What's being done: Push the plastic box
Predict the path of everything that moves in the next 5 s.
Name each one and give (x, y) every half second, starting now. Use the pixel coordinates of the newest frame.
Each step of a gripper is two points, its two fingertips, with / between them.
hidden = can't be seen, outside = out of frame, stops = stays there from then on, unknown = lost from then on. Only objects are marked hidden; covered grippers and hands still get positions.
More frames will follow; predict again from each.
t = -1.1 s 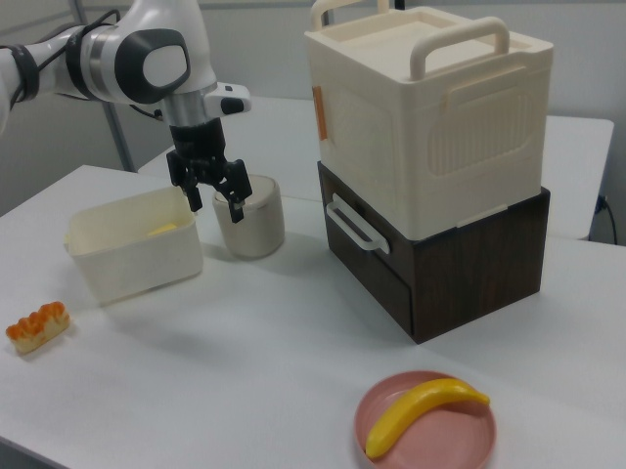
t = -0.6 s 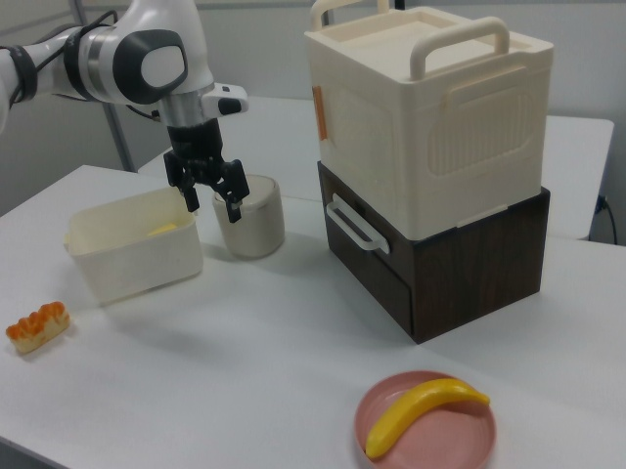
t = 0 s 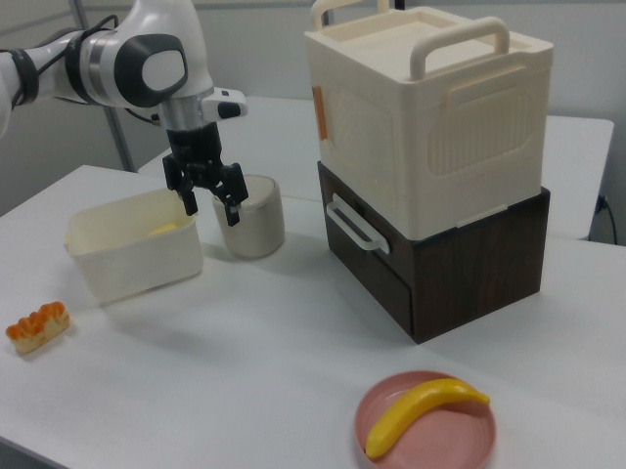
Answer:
cream open plastic box: (135, 244) (135, 244) (135, 244) (135, 244) (135, 244) (135, 244) (135, 244) (134, 241) (133, 237) (131, 234) (130, 233)
black robot gripper: (192, 213)/(233, 224) (198, 220)/(224, 226) (204, 226)/(215, 228) (190, 243)/(194, 243) (164, 266)/(168, 265) (147, 283)/(151, 282) (154, 285)/(158, 284) (159, 281)/(163, 280) (159, 275)/(163, 274) (158, 269)/(162, 268) (164, 258)/(168, 257)

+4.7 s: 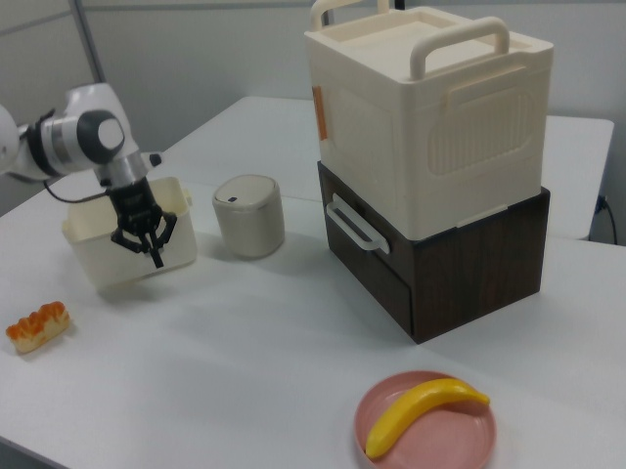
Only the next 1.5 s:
black robot gripper: (158, 267)/(161, 266) (170, 251)/(175, 250) (198, 240)/(205, 241) (190, 218)/(218, 227)

